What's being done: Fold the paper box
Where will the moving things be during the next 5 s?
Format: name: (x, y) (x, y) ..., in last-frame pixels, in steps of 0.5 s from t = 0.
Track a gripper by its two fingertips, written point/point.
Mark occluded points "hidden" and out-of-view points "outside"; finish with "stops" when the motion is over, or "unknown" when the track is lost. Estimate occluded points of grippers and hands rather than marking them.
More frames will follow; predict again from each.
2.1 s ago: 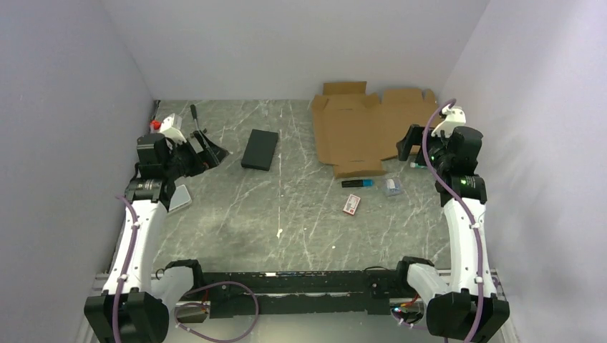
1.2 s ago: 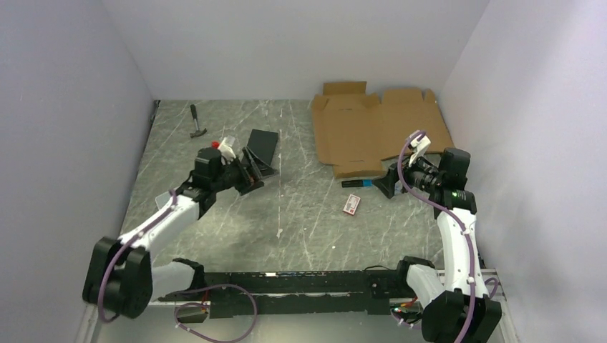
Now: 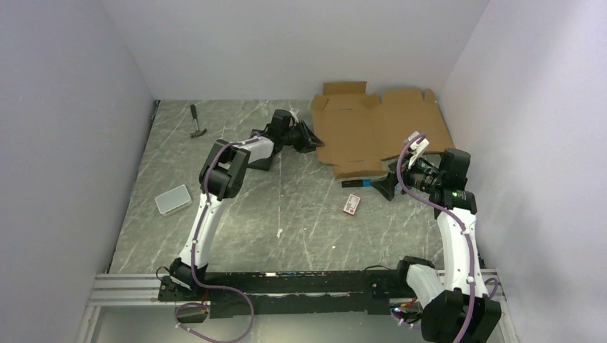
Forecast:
brown cardboard box: (374, 128) (368, 124) (333, 119) (295, 127) (284, 158) (284, 164) (284, 165) (291, 149) (306, 147) (314, 153) (316, 153)
robot's left gripper: (322, 147)/(324, 145) (316, 141)/(316, 141) (296, 133)/(296, 133) (266, 157)/(266, 157) (251, 191)/(251, 191) (250, 199)/(250, 199) (250, 200)/(250, 200) (251, 201)/(251, 200) (246, 207)/(262, 201) (233, 179)/(257, 178) (220, 162)/(236, 153)
robot's right gripper: (371, 181)/(389, 165) (371, 182)/(388, 166) (373, 182)/(389, 166) (359, 187)/(370, 177) (327, 173)/(342, 178) (329, 178)/(345, 187) (335, 180)/(337, 182) (344, 162)/(344, 162) (364, 150)/(364, 149) (371, 153)/(372, 153) (372, 155)/(372, 155)

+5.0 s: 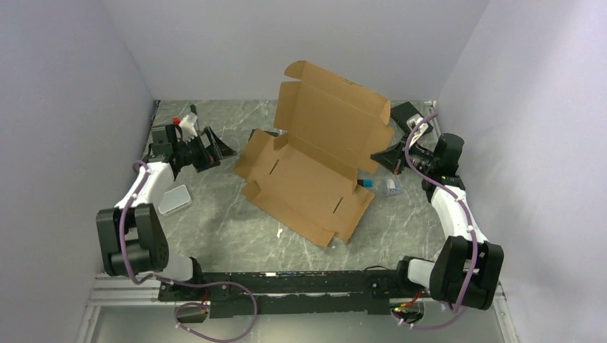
brown cardboard box: (316, 153) (316, 153) (316, 150) (316, 144) (317, 138) (314, 136) (279, 156) (268, 150) (264, 150) (252, 156) (260, 156)
robot's left gripper: (220, 162)/(236, 153) (228, 155)/(238, 147) (245, 155)/(251, 153) (250, 153)/(250, 153) (243, 133)/(243, 133) (238, 132)/(238, 132) (230, 123)/(230, 123) (228, 109)/(228, 109) (223, 106)/(223, 106) (204, 109)/(204, 109) (221, 110)/(221, 110)
robot's right gripper: (372, 155)/(372, 155) (372, 155)/(372, 155) (371, 156)/(372, 156) (371, 156)/(372, 156) (369, 162)/(373, 157) (375, 165)/(385, 149) (379, 165)/(391, 144) (366, 160)/(373, 134) (367, 148)/(376, 118) (359, 120)/(365, 85) (320, 109)/(318, 75)

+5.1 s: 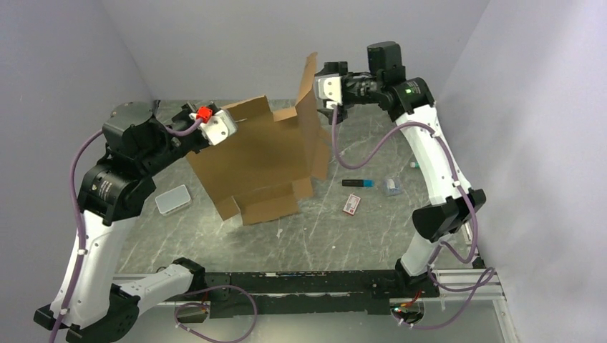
brown cardboard box: (263, 155) (258, 163) (264, 159) (276, 164) (283, 151) (291, 148) (299, 150) (305, 152) stops
robot's left gripper: (222, 110)/(222, 110) (227, 112)/(227, 112) (230, 115)/(230, 115) (228, 111)/(228, 111) (240, 103)/(240, 103) (260, 113)/(260, 113) (264, 120)/(264, 120) (261, 114)/(261, 114) (258, 117)/(258, 117) stops
robot's right gripper: (317, 110)/(315, 77) (310, 108)/(306, 82) (312, 104)/(308, 79) (316, 93)/(316, 93) (327, 101)/(327, 101) (339, 108)/(339, 108) (338, 128)/(340, 122) (337, 151)/(348, 124) (378, 144)/(396, 124) (385, 136)/(398, 120) (374, 133)/(381, 117)

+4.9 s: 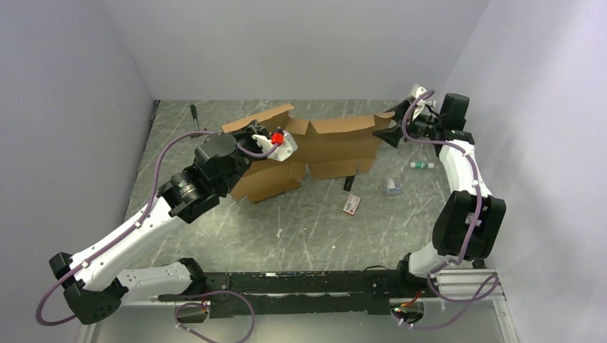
brown cardboard box: (303, 152) (304, 153) (305, 154) (306, 155) (309, 158) (312, 161) (308, 158) stops
robot's left gripper: (257, 122)/(257, 122) (258, 123)/(258, 123) (258, 125)/(258, 125) (258, 126)/(258, 126) (258, 127)/(259, 128) (243, 129)/(254, 140) (211, 151)/(243, 167) (222, 173)/(252, 182) (213, 178)/(235, 172) (218, 160)/(234, 156) (226, 148)/(232, 147)
robot's right gripper: (374, 132)/(381, 115) (374, 137)/(378, 128) (376, 143)/(378, 135) (375, 141)/(377, 137) (374, 142)/(374, 142) (381, 139)/(381, 139) (382, 152)/(382, 151) stops

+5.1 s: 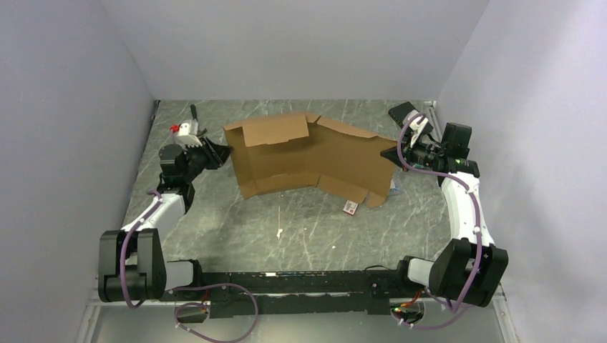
robot's left gripper: (228, 148)/(232, 148) (239, 146)/(239, 146) (238, 146)/(238, 146) (234, 147)/(234, 147) (236, 151)/(236, 151) (231, 151)/(231, 151) (232, 152)/(232, 152) (238, 161)/(241, 160) (226, 170)/(238, 166) (218, 165)/(232, 162) (246, 164)/(254, 157)
robot's right gripper: (382, 152)/(382, 152) (378, 157)/(378, 156) (375, 162)/(375, 162) (374, 167)/(374, 167) (374, 167)/(374, 167) (373, 169)/(373, 169) (372, 171)/(372, 171) (372, 171)/(372, 171) (373, 167)/(374, 166) stops

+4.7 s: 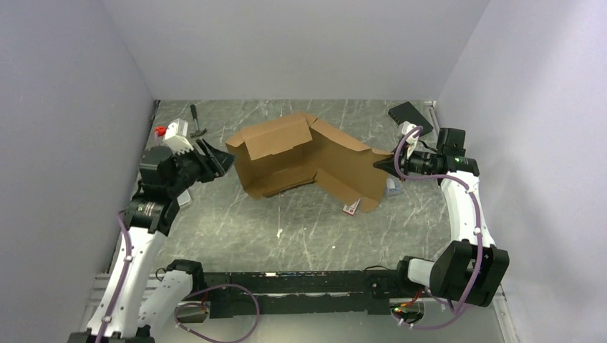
robot's left gripper: (224, 159)/(237, 155) (256, 157)/(264, 150) (257, 136)/(262, 129) (249, 135)/(258, 130) (228, 153)/(245, 154) (217, 166)/(241, 164) (212, 148)/(234, 144) (226, 146)/(240, 145) (240, 137)/(240, 137) (239, 132)/(239, 132) (236, 134)/(236, 134)

